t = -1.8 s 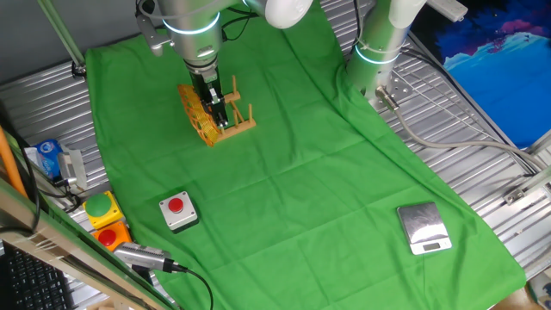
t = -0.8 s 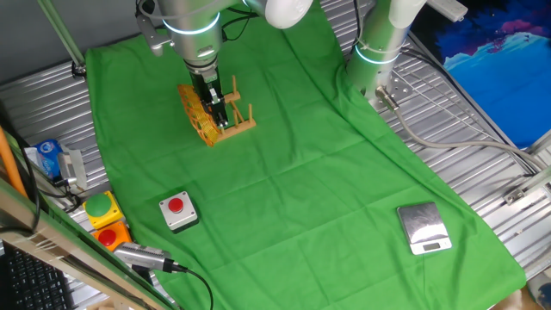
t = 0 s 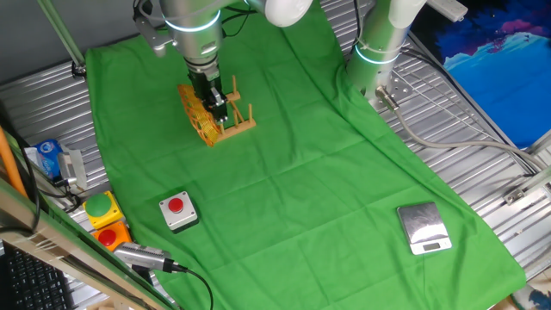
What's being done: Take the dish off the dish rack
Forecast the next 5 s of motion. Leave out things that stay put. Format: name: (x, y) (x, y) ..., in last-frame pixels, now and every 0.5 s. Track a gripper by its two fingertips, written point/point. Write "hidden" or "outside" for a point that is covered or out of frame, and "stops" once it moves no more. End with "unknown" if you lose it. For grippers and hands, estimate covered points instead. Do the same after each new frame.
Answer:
gripper: (220, 123)/(206, 104) (215, 117)/(211, 112) (213, 115)/(213, 115) (213, 115)/(213, 115) (213, 115)/(213, 115) (213, 115)/(213, 115) (213, 115)/(213, 115) (213, 115)/(213, 115) (212, 112)/(212, 112) (199, 106)/(199, 106) (185, 98)/(185, 98)

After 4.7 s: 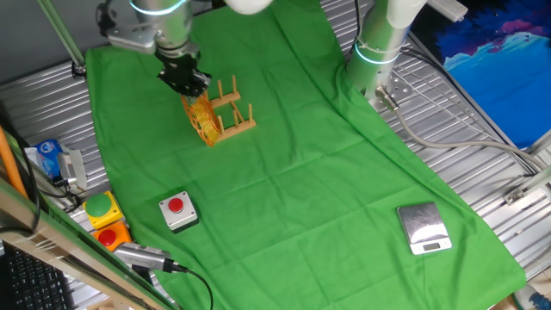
gripper: (193, 102)/(193, 102) (182, 96)/(182, 96) (176, 95)/(176, 95) (178, 95)/(171, 97) (186, 94)/(162, 100) (189, 93)/(160, 101) (189, 95)/(161, 105) (196, 96)/(169, 105) (200, 100)/(172, 110) (199, 104)/(179, 112) (203, 103)/(183, 111)

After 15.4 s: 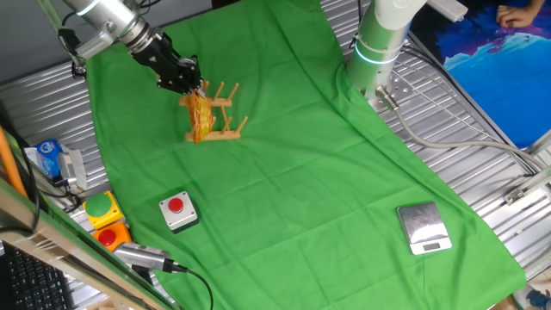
orange woven dish: (201, 113) (202, 113) (204, 113) (205, 113) (206, 113) (207, 114) (210, 114) (212, 114) stops
wooden dish rack: (214, 115) (215, 115) (216, 115) (217, 116) (218, 116) (219, 116) (221, 116) stops
gripper: (204, 97)/(203, 97) (205, 97)/(204, 98) (208, 96)/(206, 97) (211, 95)/(209, 96) (210, 96)/(208, 96) (211, 96)/(209, 97) (214, 98)/(213, 98) (216, 98)/(215, 99) stops

